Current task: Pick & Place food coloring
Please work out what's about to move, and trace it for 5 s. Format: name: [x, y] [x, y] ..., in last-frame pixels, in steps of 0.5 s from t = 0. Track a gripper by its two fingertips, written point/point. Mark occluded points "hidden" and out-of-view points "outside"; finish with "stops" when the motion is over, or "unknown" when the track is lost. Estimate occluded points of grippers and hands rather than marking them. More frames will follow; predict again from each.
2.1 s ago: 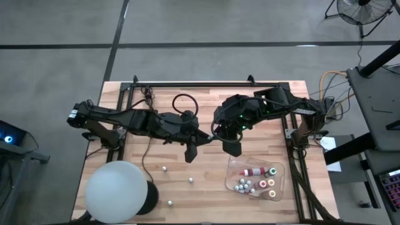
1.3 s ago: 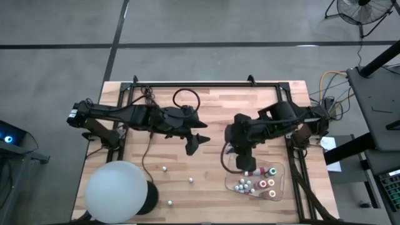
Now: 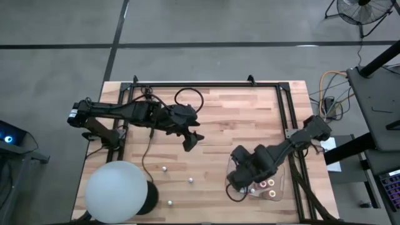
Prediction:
left gripper: [201, 124]/[204, 137] [201, 125]/[204, 138] [201, 125]/[204, 138] [201, 124]/[204, 137] [201, 124]/[204, 137] [200, 124]/[204, 137] [193, 125]/[198, 136] [181, 127]/[187, 136] [183, 142]/[189, 153] [187, 153]/[192, 164] [195, 149]/[188, 158]
right gripper: [237, 173]/[238, 178] [237, 176]/[239, 180] [237, 178]/[239, 182] [237, 178]/[239, 183] [237, 177]/[239, 183] [236, 175]/[239, 184] [239, 172]/[242, 181] [244, 168]/[247, 177] [248, 167]/[251, 177] [248, 167]/[251, 177] [243, 163]/[245, 175]

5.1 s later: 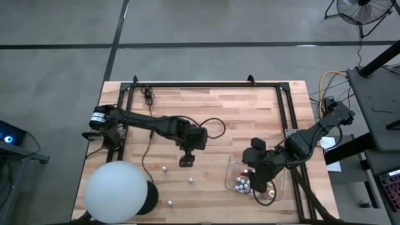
left gripper: [197, 148]/[187, 156] [196, 151]/[188, 162] [195, 160]/[185, 168] [194, 168]/[183, 175] [196, 173]/[184, 181] [198, 178]/[186, 185] [198, 179]/[187, 185] [198, 179]/[188, 184] stops
right gripper: [241, 162]/[244, 174] [238, 163]/[238, 176] [238, 162]/[237, 175] [238, 162]/[237, 175] [237, 162]/[237, 175] [237, 162]/[237, 175] [237, 161]/[236, 174] [237, 161]/[236, 174] [236, 159]/[236, 172] stops

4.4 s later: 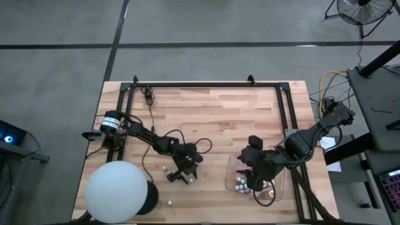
small white-capped food coloring bottle: [191, 181] [192, 180] [195, 177] [207, 164] [216, 154] [215, 152] [214, 151] [214, 151] hidden hidden hidden
left gripper: [197, 179]/[189, 184] [196, 180]/[190, 184] [197, 178]/[194, 181] [209, 165]/[205, 169] [218, 155]/[214, 159] [217, 152]/[214, 157] [216, 151]/[213, 156] [216, 151]/[212, 156] [216, 152]/[212, 156] [215, 152]/[211, 157] [217, 149]/[212, 156]
right gripper: [236, 158]/[236, 171] [237, 157]/[235, 170] [237, 155]/[235, 168] [236, 148]/[234, 160] [234, 142]/[231, 154] [223, 142]/[220, 155] [214, 143]/[212, 156] [211, 143]/[209, 156] [211, 146]/[209, 154] stops

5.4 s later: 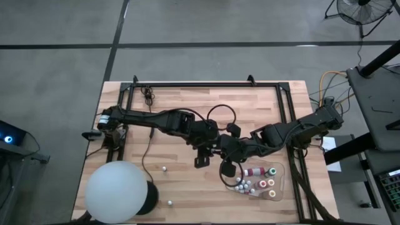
small white-capped food coloring bottle: hidden [214, 153] [226, 156] [238, 167] hidden hidden hidden hidden hidden hidden hidden
left gripper: [219, 146]/[212, 157] [218, 144]/[211, 160] [210, 144]/[202, 160] [210, 142]/[202, 158] [202, 143]/[195, 159] [189, 147]/[185, 160] [176, 150]/[174, 162] [169, 153]/[169, 164] [168, 154]/[169, 166] [162, 155]/[168, 164] [158, 157]/[168, 165]
right gripper: [211, 148]/[211, 152] [214, 149]/[213, 153] [226, 154]/[226, 157] [238, 165]/[238, 170] [242, 170]/[241, 175] [240, 169]/[239, 177] [239, 168]/[237, 178] [233, 167]/[232, 177] [226, 165]/[224, 174] stops

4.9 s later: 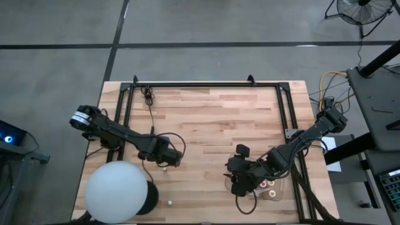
small white-capped food coloring bottle: [164, 169] [164, 169] [164, 169] [164, 169] [164, 169] [164, 169] [167, 168] [174, 168] [181, 167] [193, 163] hidden
left gripper: [157, 156]/[168, 164] [158, 161]/[170, 167] [160, 167]/[172, 169] [161, 170]/[171, 173] [158, 171]/[170, 174] [159, 170]/[168, 173] [163, 170]/[170, 172] [171, 169]/[177, 171] [179, 168]/[184, 170] [191, 164]/[196, 165] [217, 140]/[215, 143]
right gripper: [224, 165]/[223, 174] [224, 165]/[223, 174] [224, 164]/[223, 174] [223, 162]/[222, 173] [222, 164]/[221, 173] [221, 165]/[220, 174] [219, 165]/[219, 175] [217, 165]/[217, 176] [215, 165]/[215, 176] [211, 162]/[212, 174] [225, 167]/[225, 178]

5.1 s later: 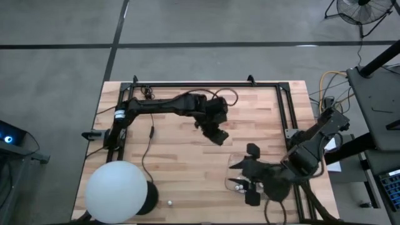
small white-capped food coloring bottle: hidden [238, 113] [238, 106] [207, 97] [185, 87] [194, 77] [203, 72] [209, 76] [216, 80] stops
left gripper: [223, 135]/[219, 138] [241, 114]/[239, 117] [242, 105]/[239, 109] [211, 95]/[207, 100] [188, 84]/[184, 89] [198, 69]/[194, 73] [206, 62]/[203, 65] [213, 65]/[212, 70] [220, 69]/[221, 74] [221, 70]/[221, 75] [219, 73]/[220, 77]
right gripper: [228, 167]/[227, 179] [238, 155]/[234, 165] [232, 133]/[225, 141] [219, 118]/[213, 129] [208, 104]/[203, 116] [205, 93]/[201, 104] [205, 87]/[201, 95] [208, 86]/[204, 92] [211, 86]/[208, 89] [217, 77]/[215, 82] [216, 80]/[214, 84]

